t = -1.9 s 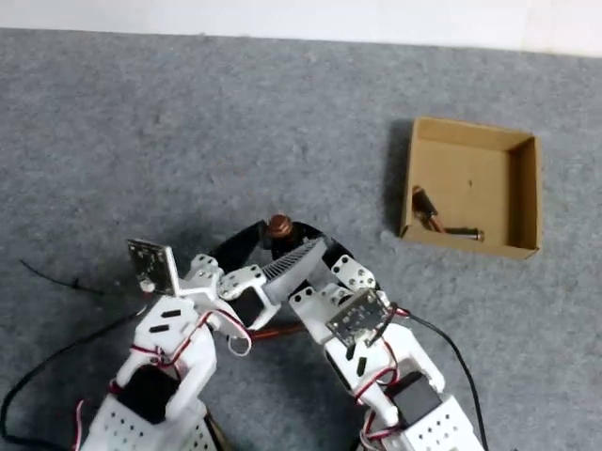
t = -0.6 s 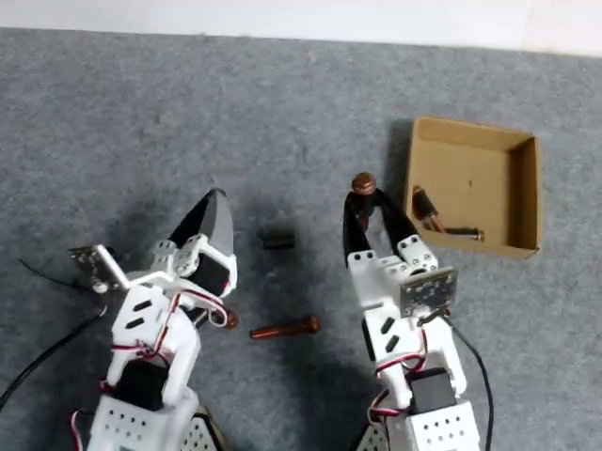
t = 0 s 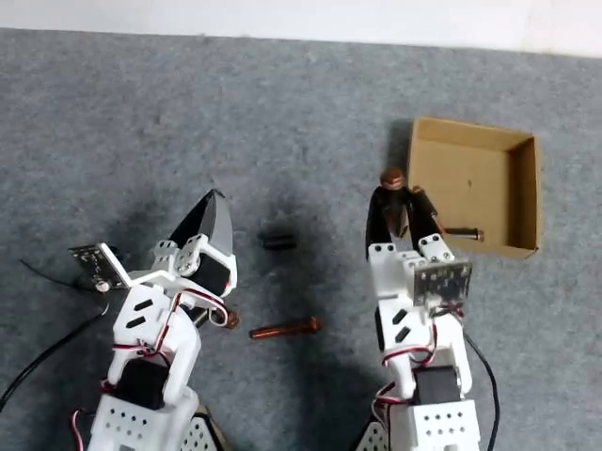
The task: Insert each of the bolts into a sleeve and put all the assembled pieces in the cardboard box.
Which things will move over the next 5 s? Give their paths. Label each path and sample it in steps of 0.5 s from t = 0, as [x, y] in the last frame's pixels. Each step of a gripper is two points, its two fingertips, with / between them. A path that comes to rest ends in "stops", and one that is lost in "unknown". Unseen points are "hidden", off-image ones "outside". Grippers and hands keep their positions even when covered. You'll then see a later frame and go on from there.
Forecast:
copper bolt: [391, 193] [435, 184] [458, 181] hidden hidden hidden [455, 210] stops
black sleeve: [391, 199] [435, 187] [460, 179] hidden hidden hidden [456, 203] stops
left gripper: [213, 191]/[220, 192] [213, 191]/[220, 192] [213, 191]/[220, 192] [213, 191]/[220, 192] [213, 191]/[220, 192] [194, 188]/[203, 189] [163, 185]/[171, 187] [141, 188]/[148, 190] [134, 193]/[141, 194] stops
right gripper: [379, 190]/[405, 190] [425, 181]/[446, 187] [450, 176]/[468, 185] [454, 174]/[472, 184] [455, 174]/[474, 183] [408, 181]/[432, 185] [362, 202]/[389, 202] [309, 238]/[333, 226] [270, 243]/[291, 227] [273, 248]/[290, 229] [272, 250]/[288, 230]

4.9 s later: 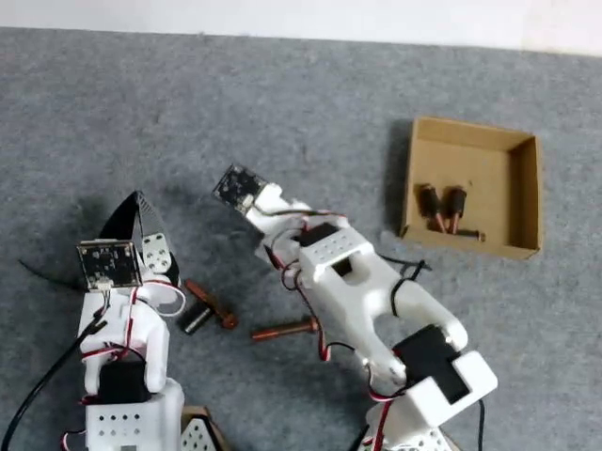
left gripper: [134, 193]/[141, 194] [134, 193]/[141, 194] [134, 193]/[141, 194] [134, 193]/[141, 194] [134, 193]/[141, 194] [134, 193]/[141, 194] [134, 193]/[141, 194] [134, 193]/[141, 194] [134, 193]/[141, 194] [134, 193]/[141, 194] [230, 225]/[237, 227]
right gripper: [272, 250]/[289, 230] [275, 252]/[285, 230] [277, 253]/[283, 231] [276, 250]/[282, 232] [276, 249]/[281, 232] [276, 249]/[281, 232] [276, 248]/[281, 231] [276, 248]/[281, 231] [282, 248]/[293, 234] [291, 242]/[307, 231] [307, 224]/[324, 215]

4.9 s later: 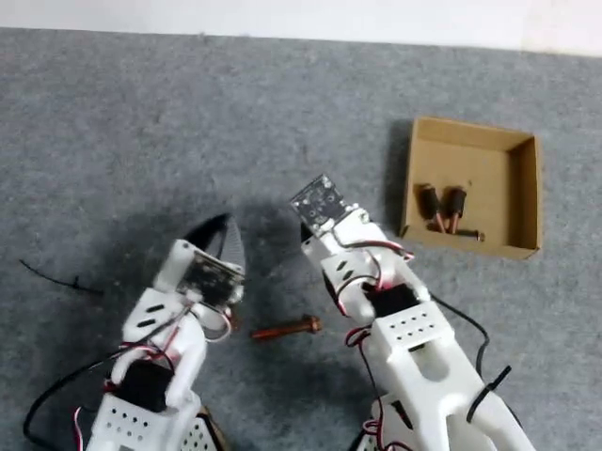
left gripper: [224, 215]/[231, 216] [256, 264]/[261, 269] [275, 297]/[280, 306] [275, 303]/[281, 314] [276, 305]/[282, 318] [278, 311]/[283, 327] [281, 317]/[285, 336] [283, 317]/[287, 337] [284, 317]/[289, 338] [286, 319]/[290, 336] [290, 320]/[293, 332]
right gripper: [305, 225]/[322, 216] [316, 217]/[334, 208] [330, 205]/[349, 198] [341, 195]/[361, 189] [352, 190]/[373, 186] [380, 179]/[401, 178] [407, 168]/[430, 170] stops

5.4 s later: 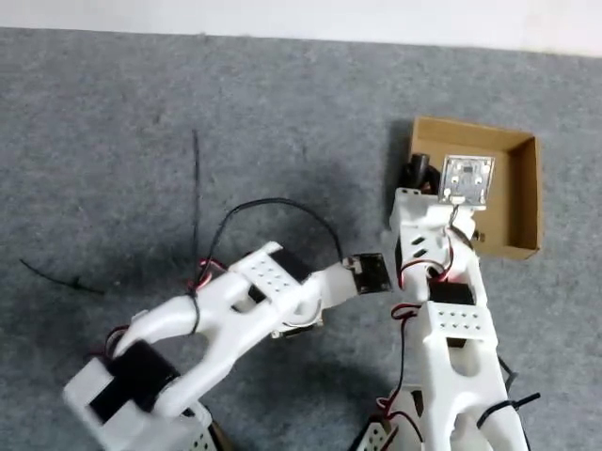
copper bolt: hidden hidden [198, 225] [176, 206] [196, 208] [219, 211] [231, 213] stops
black sleeve: [418, 169] [414, 170] [384, 179] [354, 191] [323, 210] [292, 230] [277, 243] [277, 241] [277, 241] [276, 242] [272, 245]
left gripper: [290, 319]/[293, 330] [247, 273]/[254, 280] [195, 221]/[208, 226] [168, 201]/[184, 197] [186, 203]/[202, 197] [207, 206]/[222, 198] [217, 208]/[233, 198] stops
right gripper: [407, 167]/[430, 169] [403, 168]/[426, 170] [373, 178]/[395, 178] [343, 189]/[365, 186] [313, 210]/[332, 202] [282, 232]/[299, 219] [266, 247]/[284, 232] [265, 244]/[283, 229] [265, 244]/[283, 229] [264, 245]/[282, 230] [261, 249]/[277, 231]

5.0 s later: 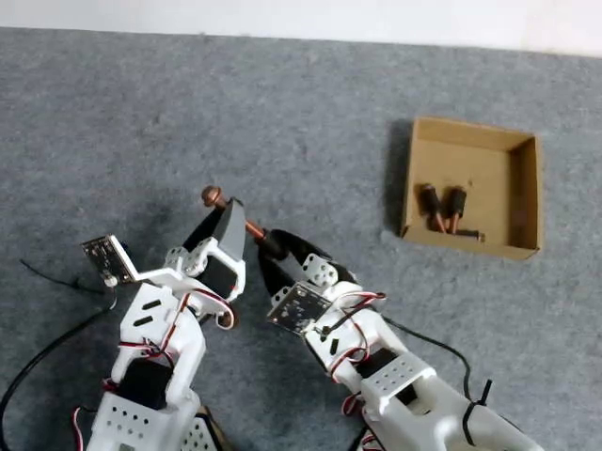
copper bolt: [234, 214] [234, 214] [238, 215] [240, 219] [241, 222] [253, 224] [263, 226] [270, 230] [281, 232] [302, 221] [356, 198]
black sleeve: [272, 245] [272, 245] [275, 244] [279, 242] [281, 241] [277, 235] [275, 232] [279, 234] [284, 233] [304, 221] [356, 199]
left gripper: [220, 209]/[236, 199] [220, 209]/[236, 199] [223, 213]/[241, 202] [224, 218]/[242, 207] [225, 221]/[242, 211] [238, 222]/[255, 213] [248, 224]/[265, 214] [249, 223]/[284, 216] [233, 218]/[291, 212] [172, 207]/[220, 182] [164, 199]/[195, 184]
right gripper: [261, 249]/[277, 231] [261, 249]/[277, 231] [263, 248]/[279, 230] [267, 246]/[283, 228] [268, 245]/[284, 227] [265, 241]/[280, 222] [265, 239]/[279, 219] [267, 239]/[282, 219] [271, 236]/[287, 217] [289, 223]/[307, 206] [343, 195]/[364, 189]

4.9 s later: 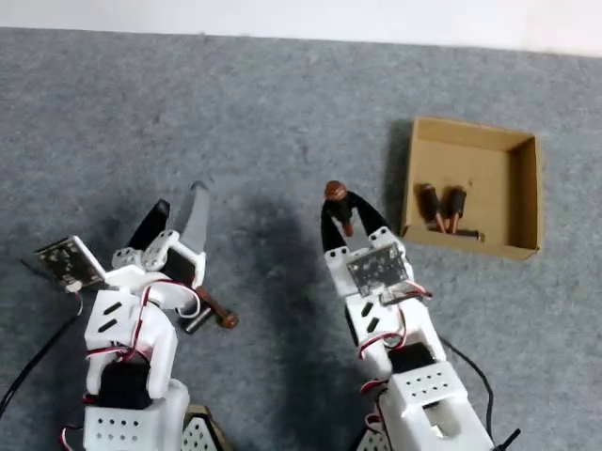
copper bolt: [340, 206] [418, 169] [453, 167] [467, 173] hidden hidden hidden [452, 182] stops
black sleeve: [340, 207] [418, 168] [455, 164] [471, 167] hidden hidden hidden [457, 174] stops
left gripper: [164, 201]/[199, 183] [164, 193]/[177, 189] [164, 192]/[172, 190] [164, 192]/[172, 190] [164, 192]/[172, 190] [164, 192]/[172, 190] [170, 198]/[179, 196] [187, 212]/[198, 212] [180, 239]/[195, 244] [192, 278]/[209, 293] [184, 289]/[201, 305]
right gripper: [326, 203]/[349, 194] [407, 165]/[427, 169] [444, 160]/[462, 170] [460, 162]/[478, 175] [445, 163]/[464, 173] [422, 165]/[444, 170] [400, 166]/[425, 169] [381, 166]/[407, 170] stops

